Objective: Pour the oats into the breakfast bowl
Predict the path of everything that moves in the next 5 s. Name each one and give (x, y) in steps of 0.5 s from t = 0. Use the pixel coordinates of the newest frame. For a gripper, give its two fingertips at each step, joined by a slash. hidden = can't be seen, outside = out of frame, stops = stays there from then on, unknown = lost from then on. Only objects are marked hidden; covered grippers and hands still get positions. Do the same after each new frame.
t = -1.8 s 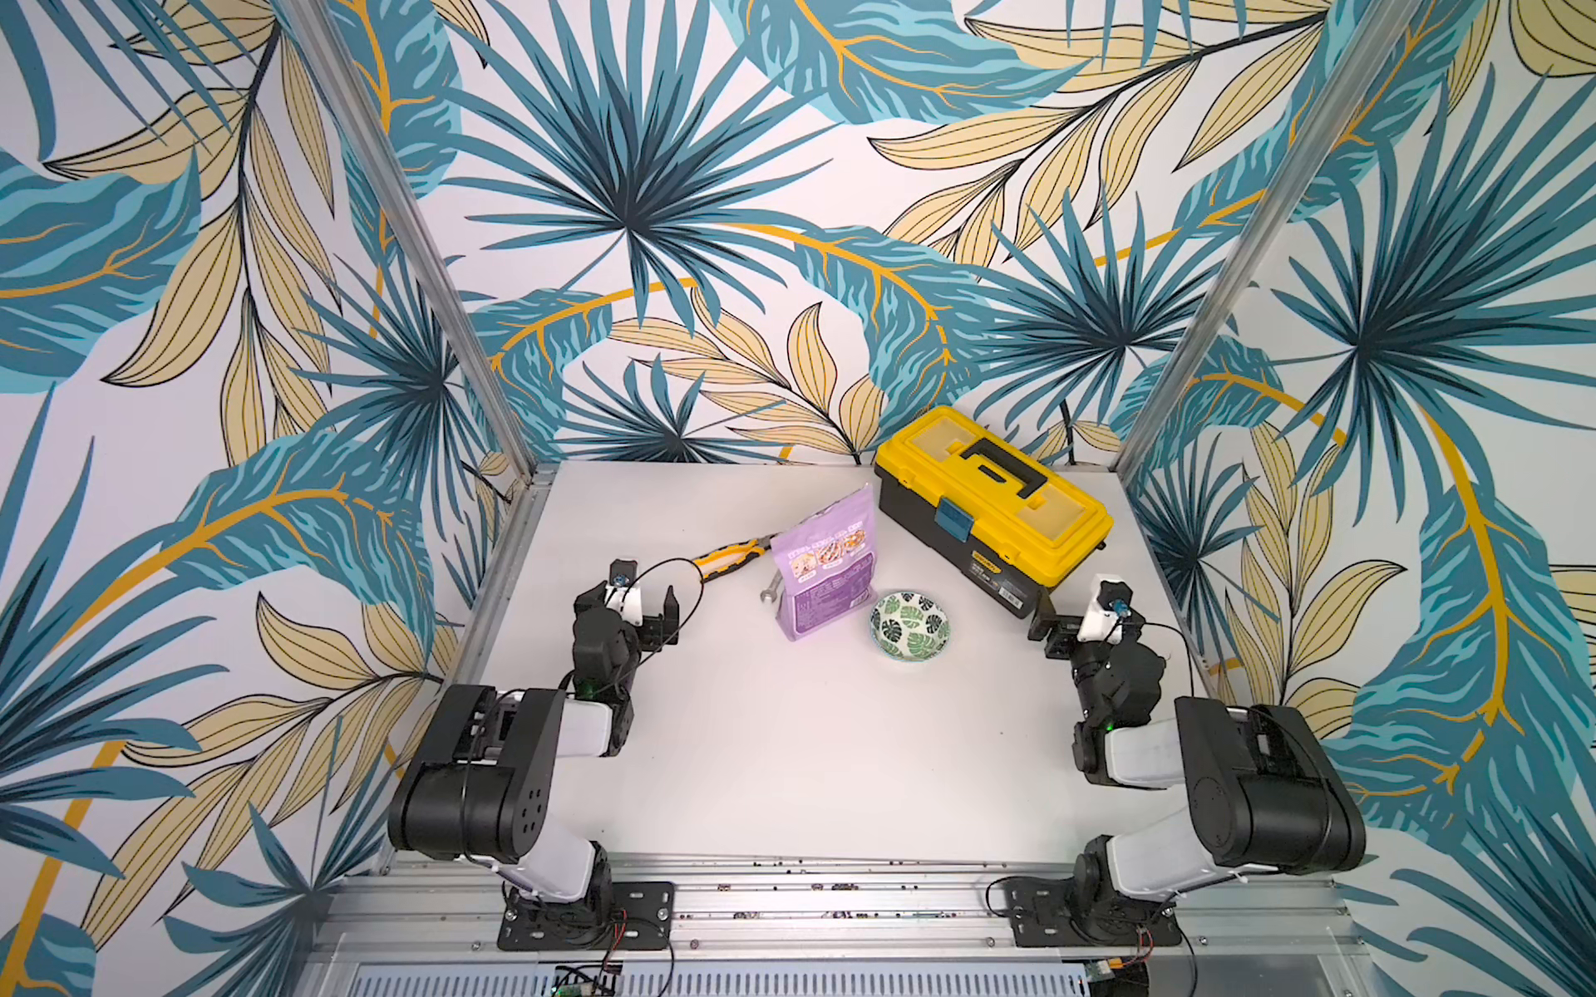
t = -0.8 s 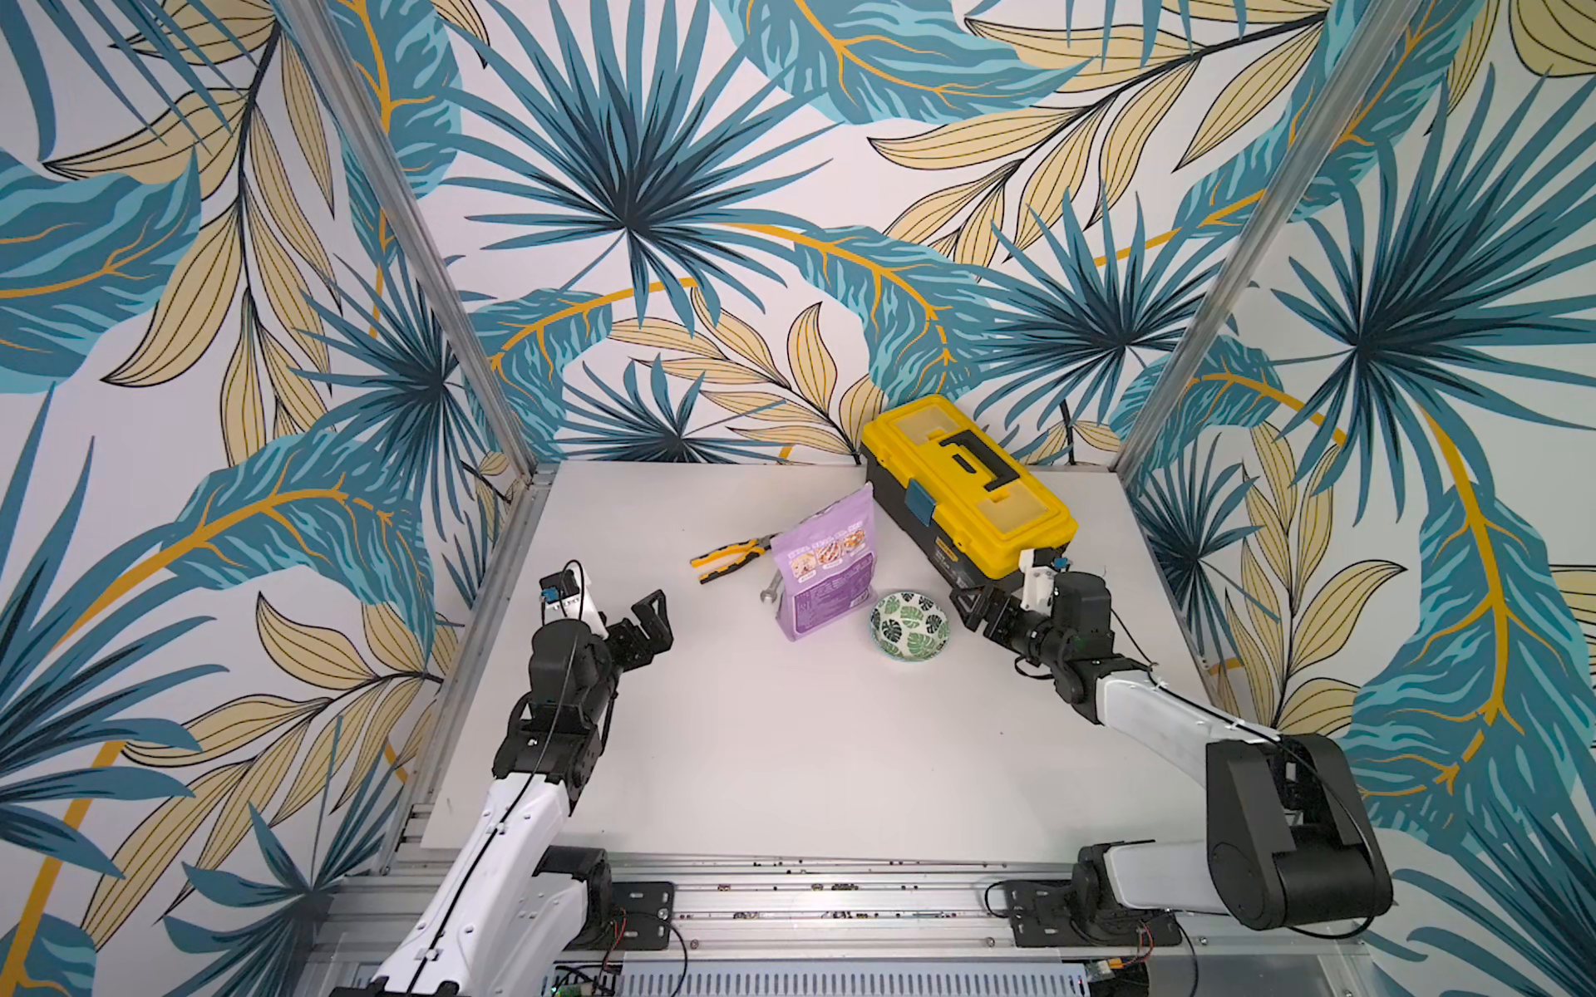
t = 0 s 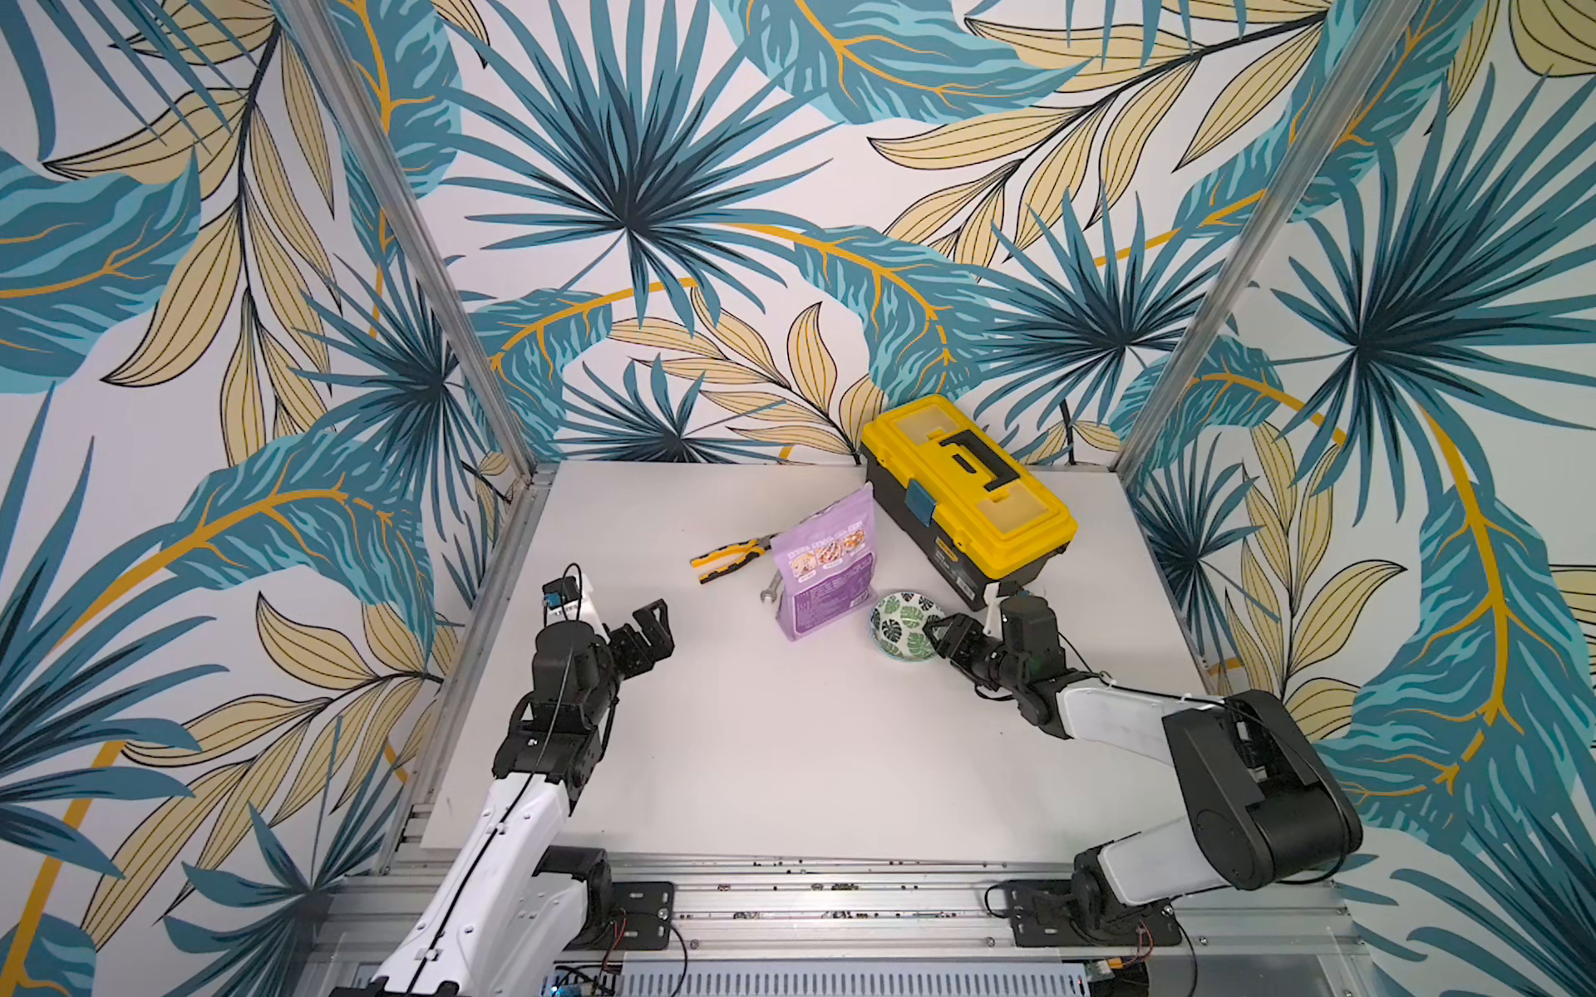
purple oats bag: (825, 566) (825, 566) (825, 566) (825, 566) (825, 566) (825, 566) (827, 566) (838, 582) (866, 626) (882, 649) (883, 651)
green leaf-patterned bowl: (908, 626) (895, 626) (859, 648) (791, 680) (756, 695) stops
robot's left gripper: (606, 627)/(663, 605) (604, 632)/(661, 608) (602, 630)/(660, 606) (595, 612)/(658, 594) (603, 607)/(667, 596) (690, 569)/(744, 583) (780, 523)/(812, 540) (814, 545)/(815, 546) (866, 607)/(867, 608) (867, 600)/(900, 609) (863, 575)/(892, 591)
robot's right gripper: (926, 627)/(946, 644) (925, 636)/(928, 638) (903, 647)/(906, 649) (807, 670)/(810, 670) (787, 684)/(796, 683) (827, 614)/(856, 612) (915, 598)/(947, 601) (928, 606)/(958, 611) (937, 610)/(960, 621) (933, 627)/(955, 639) (936, 638)/(961, 648)

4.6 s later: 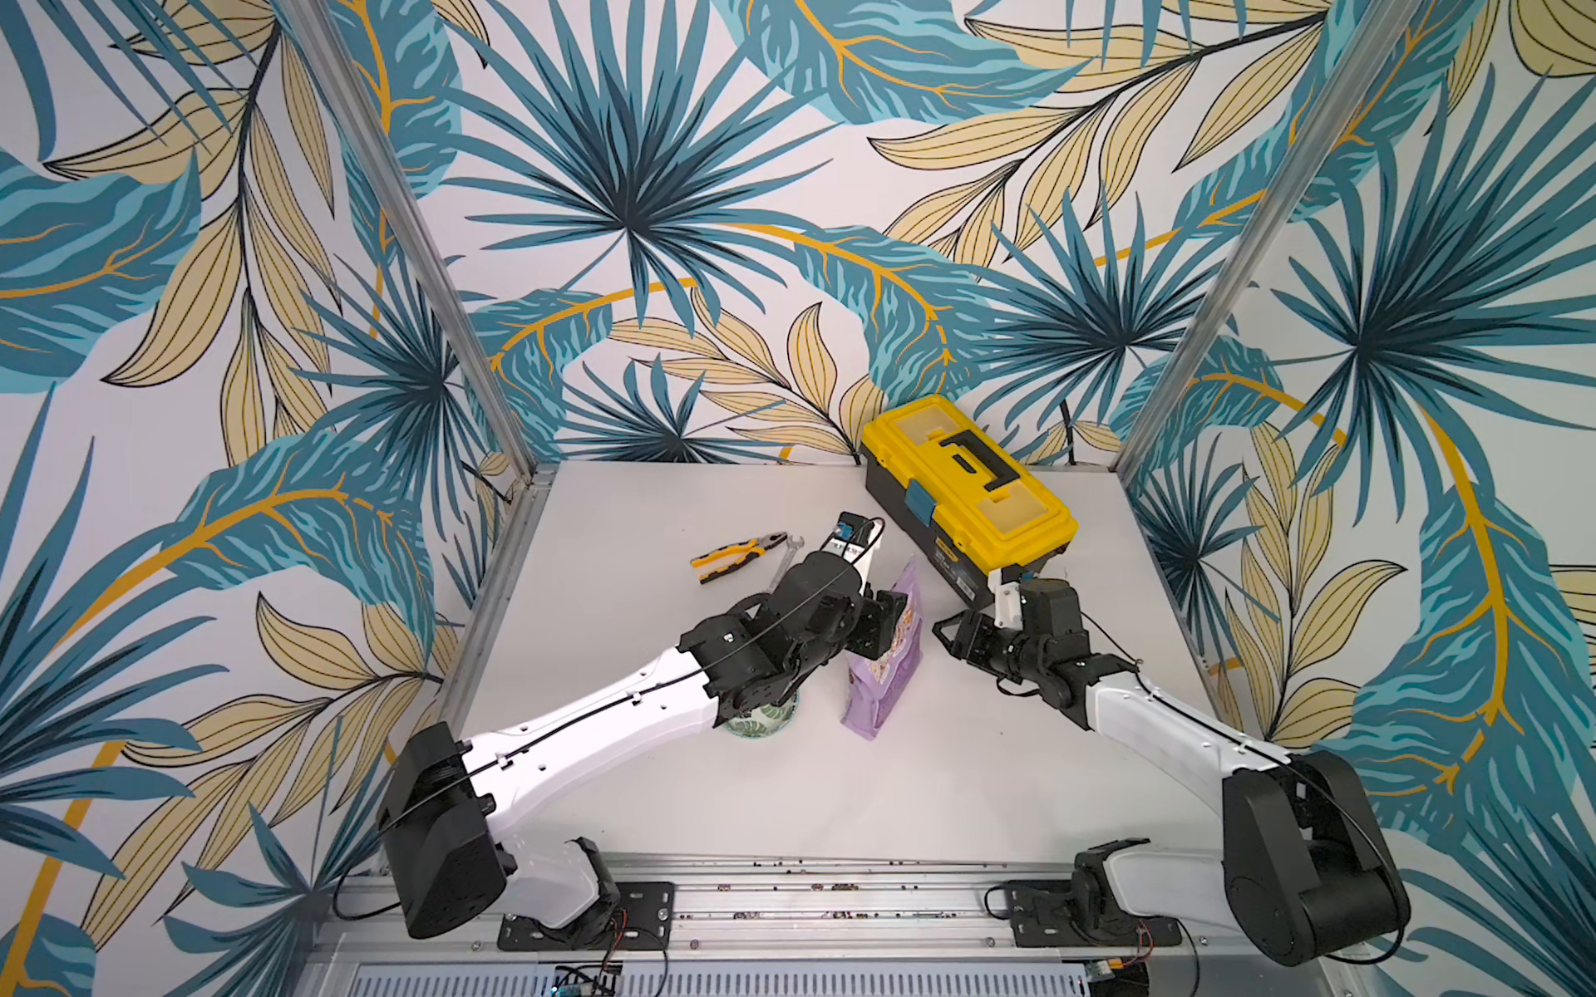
robot's left gripper: (869, 587)/(904, 599) (873, 586)/(897, 601) (867, 603)/(883, 613) (872, 591)/(879, 595) (874, 593)/(879, 595) (880, 599)/(882, 600) (898, 606)/(898, 606) (930, 622)/(931, 623) (930, 620)/(930, 620) (927, 618)/(927, 618) (896, 591)/(897, 591)
robot's right gripper: (935, 628)/(959, 639) (936, 640)/(961, 650) (935, 640)/(960, 650) (933, 641)/(958, 651) (933, 641)/(957, 651) (930, 640)/(954, 650) (934, 599)/(957, 611) (941, 593)/(961, 608) (935, 606)/(950, 617) (940, 616)/(941, 616) (958, 631)/(959, 631)

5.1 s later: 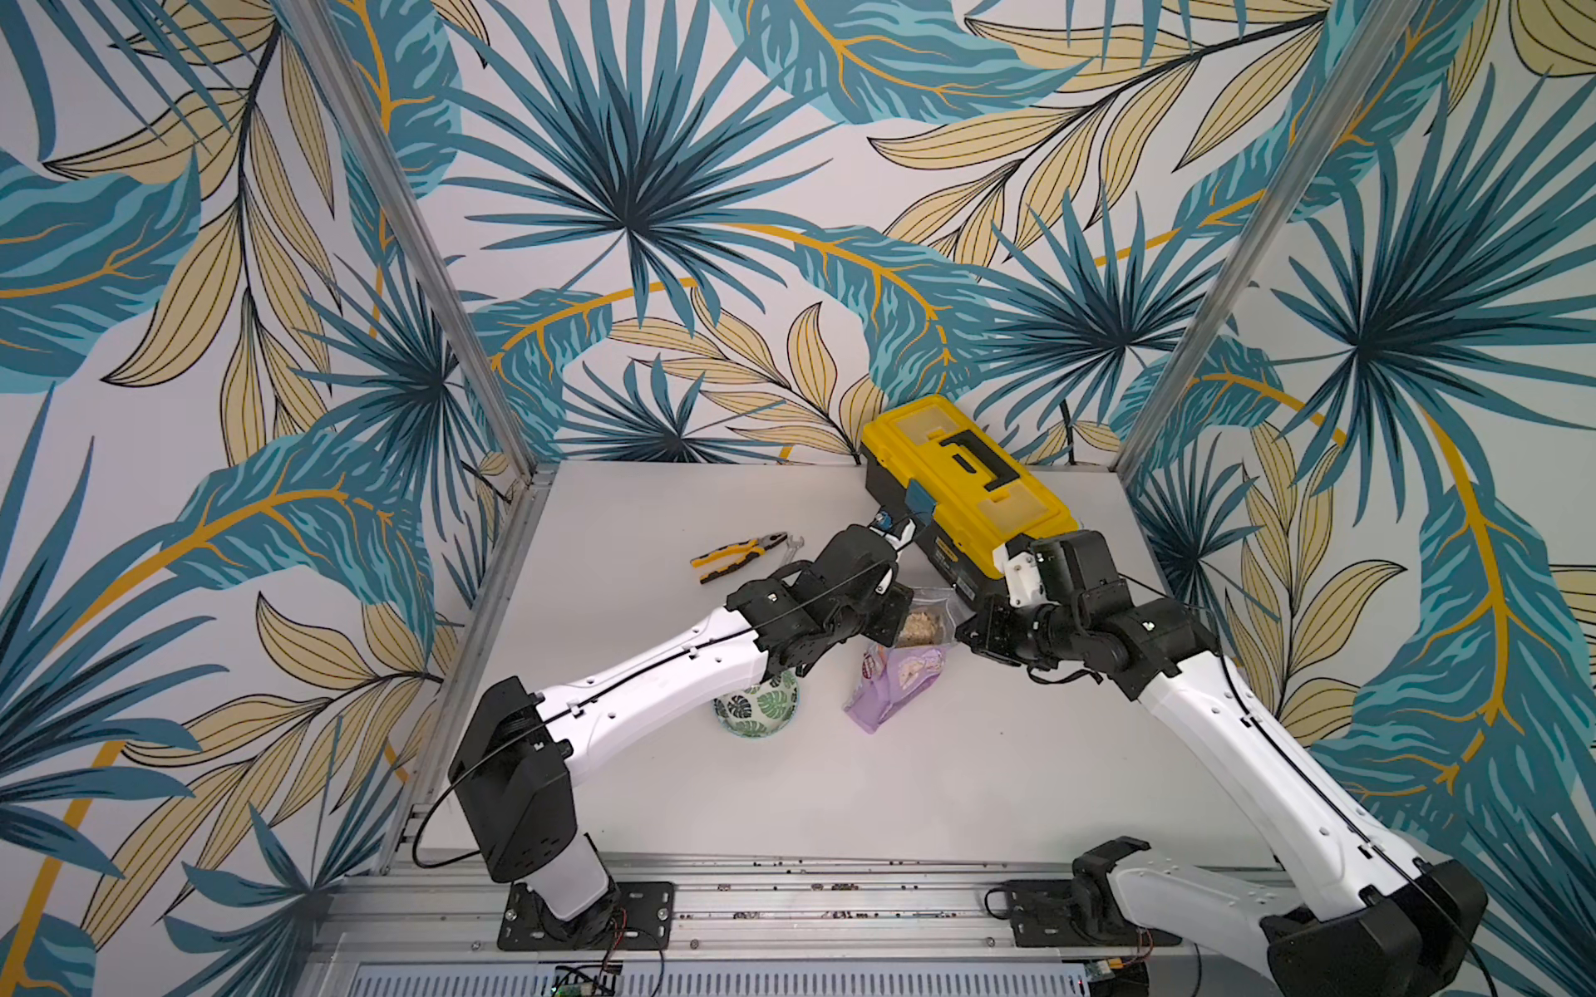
purple oats bag: (900, 665) (908, 661) (908, 662) (908, 663) (904, 662) (889, 661) (882, 661) (879, 660) (873, 656) stops
robot's left gripper: (895, 590)/(896, 591) (862, 576)/(884, 587) (877, 580)/(917, 602) (869, 590)/(887, 602) (873, 596)/(879, 600) (850, 617)/(852, 618) (850, 621)/(852, 622) (849, 621)/(851, 621) (841, 616)/(843, 617) stops
robot's right gripper: (960, 632)/(961, 633) (946, 620)/(948, 620) (942, 623)/(944, 623) (950, 630)/(952, 631) (959, 635)/(961, 635) (938, 602)/(968, 594) (909, 698)/(950, 659) (874, 712)/(924, 676) (849, 686)/(904, 659) (845, 677)/(900, 649) (859, 664)/(886, 648)

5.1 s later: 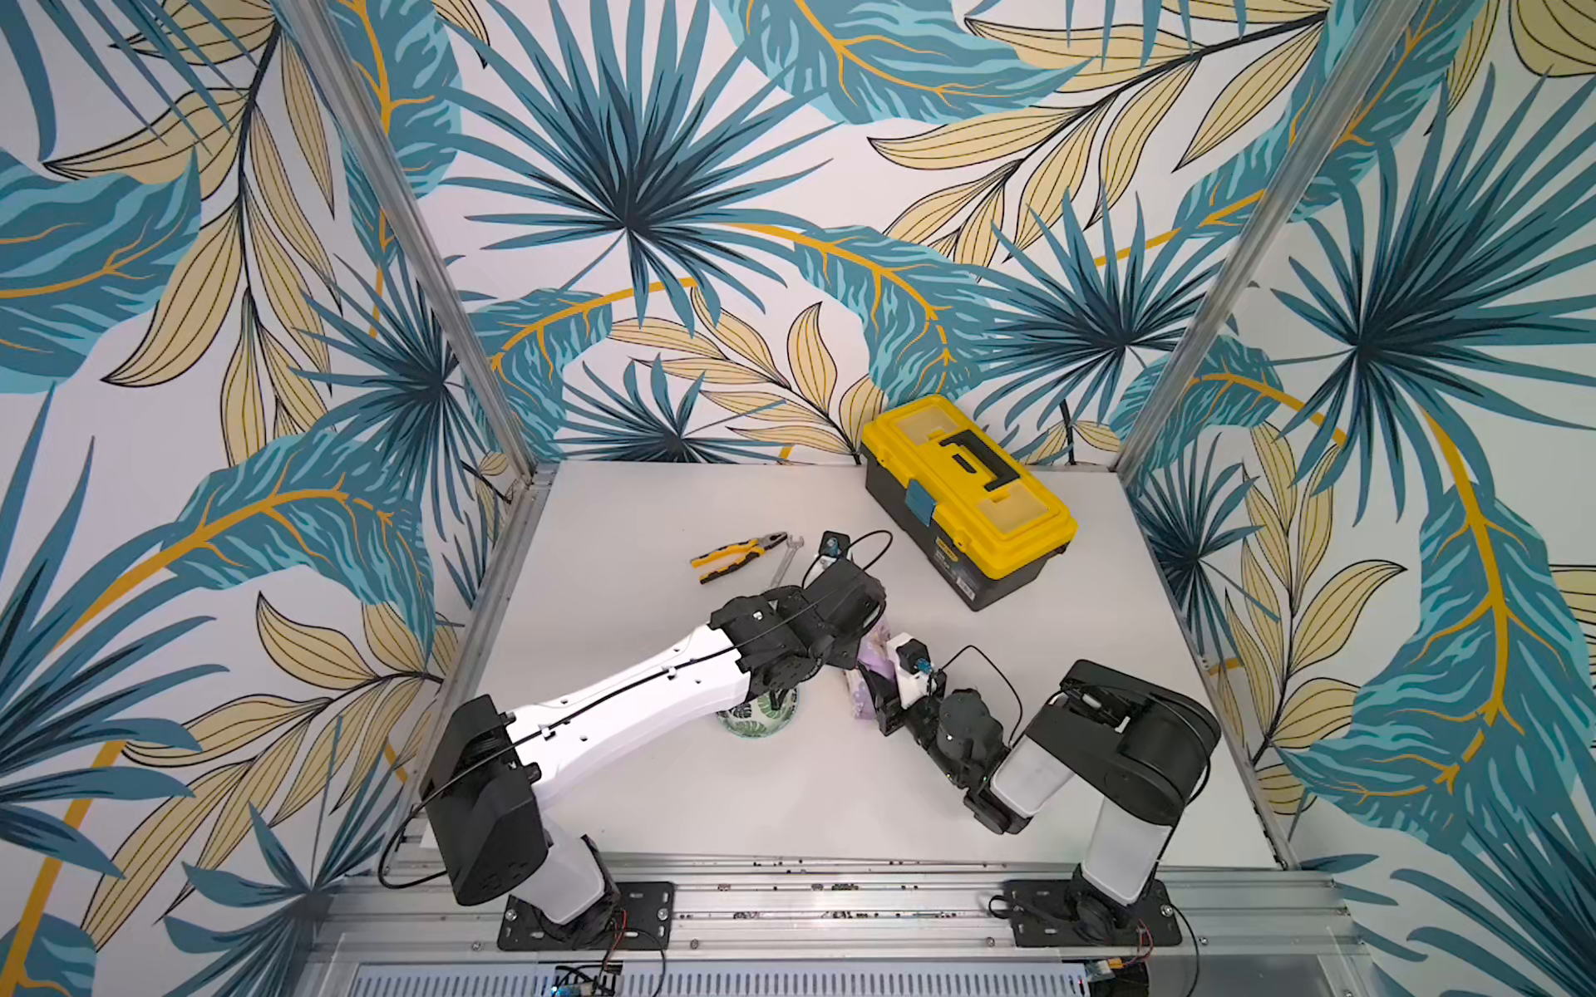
purple oats bag: (865, 653) (864, 635) (860, 621) (847, 617) (835, 616) (823, 620) (815, 618) stops
robot's left gripper: (829, 618)/(831, 619) (811, 623)/(822, 625) (710, 610)/(758, 613) (603, 640)/(678, 629) (587, 657)/(660, 639) stops
robot's right gripper: (864, 660)/(883, 649) (874, 657)/(889, 648) (887, 653)/(901, 641) (880, 632)/(891, 618) (864, 630)/(866, 616) (851, 631)/(849, 619) (839, 628)/(834, 619) (837, 623)/(830, 616) (835, 622)/(828, 616) (831, 630)/(824, 624) (824, 635)/(816, 631)

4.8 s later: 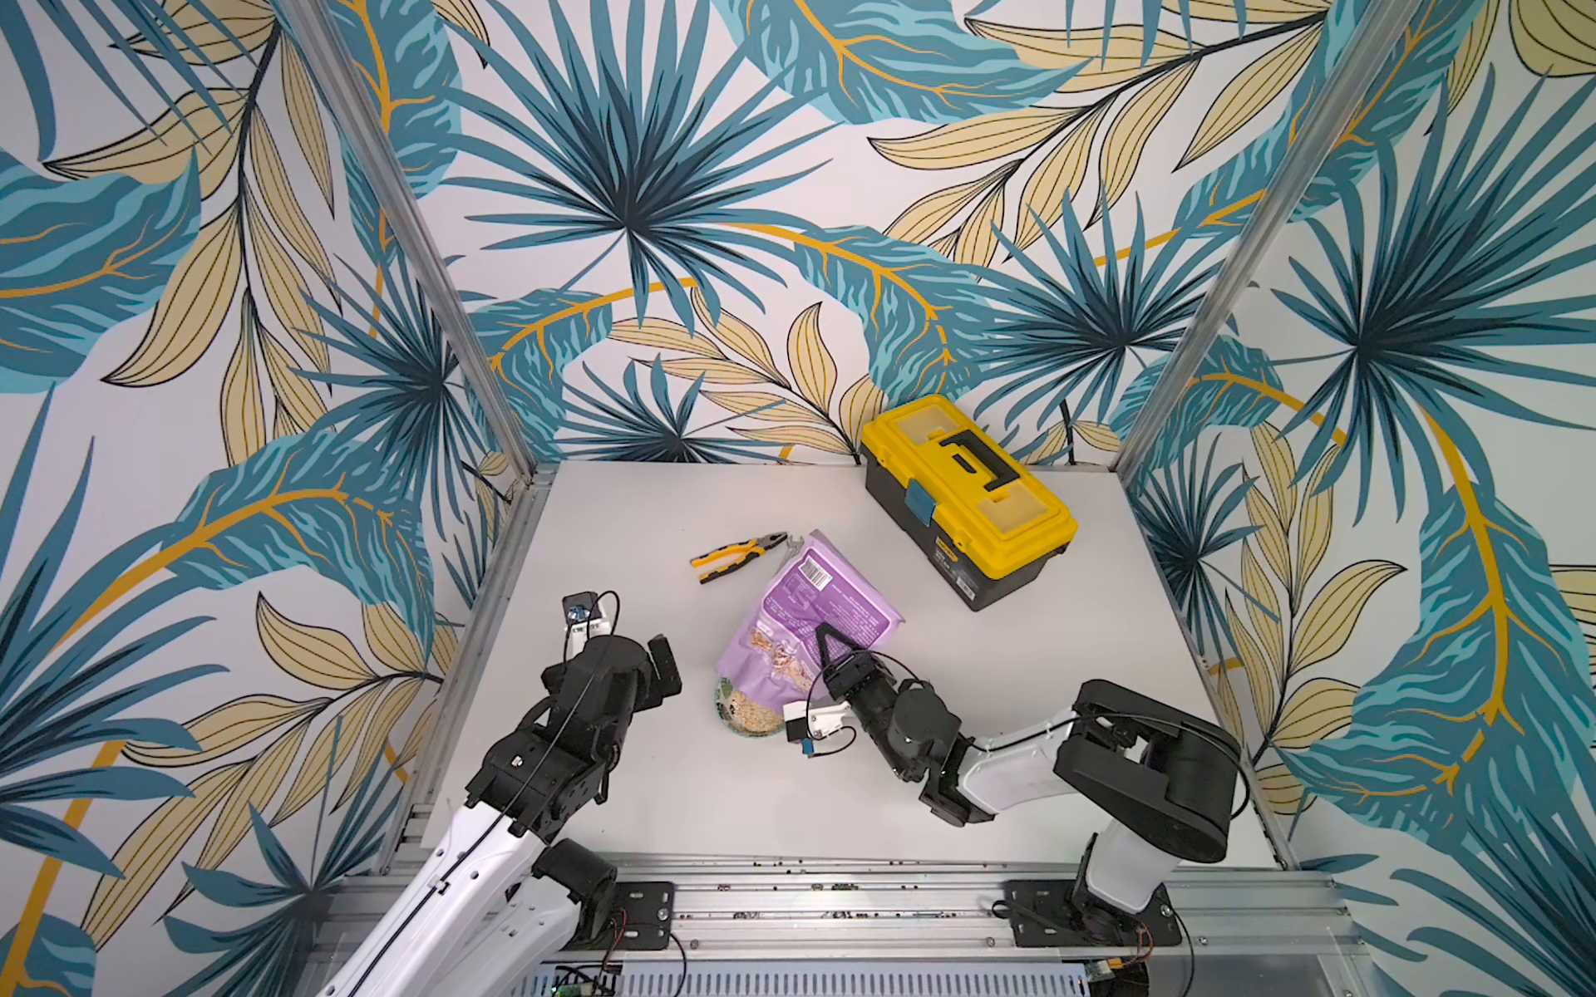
purple oats bag: (806, 621) (806, 621) (810, 617) (815, 611) (818, 608) (810, 621) (817, 616) (822, 613) (827, 620) (828, 642) (834, 637)
robot's right gripper: (829, 631)/(821, 627) (823, 635)/(816, 630) (834, 626)/(827, 621) (839, 622)/(832, 617) (838, 620)/(832, 615) (836, 632)/(829, 627) (837, 630)/(830, 624) (847, 626)/(842, 618) (854, 631)/(852, 618) (859, 655)/(863, 638) (860, 667)/(870, 651)

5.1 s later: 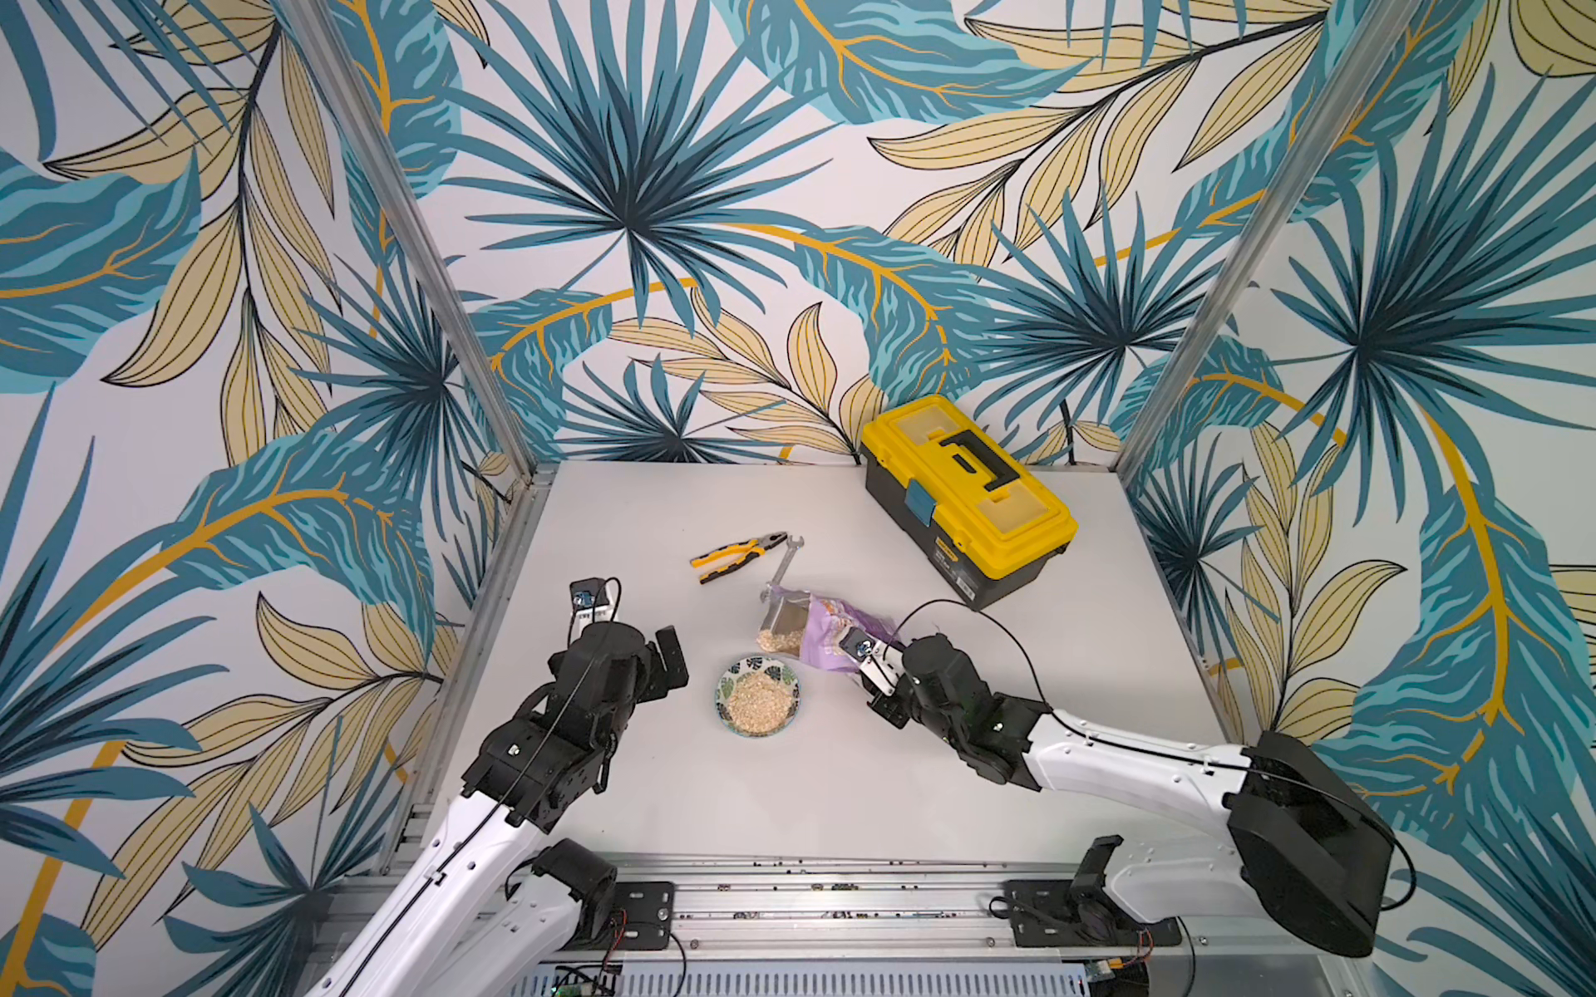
purple oats bag: (835, 636) (868, 644) (900, 629) (899, 626) (891, 625) (882, 624) (868, 625) (857, 643) (862, 654) (874, 651) (883, 653)
robot's left gripper: (598, 648)/(671, 632) (651, 635)/(719, 633) (759, 624)/(818, 644) (817, 622)/(870, 651) (865, 608)/(914, 634) (881, 609)/(895, 616) (856, 605)/(858, 606) (843, 629)/(844, 631) (854, 642)/(854, 644) (842, 630)/(843, 632) (846, 618)/(847, 620)
robot's right gripper: (860, 662)/(872, 646) (884, 665)/(898, 654) (904, 641)/(920, 639) (886, 645)/(920, 641) (885, 644)/(924, 639) (882, 644)/(926, 634) (867, 666)/(914, 625) (942, 608)/(984, 547) (923, 627)/(928, 573) (936, 600)/(936, 598) (951, 612)/(951, 610)

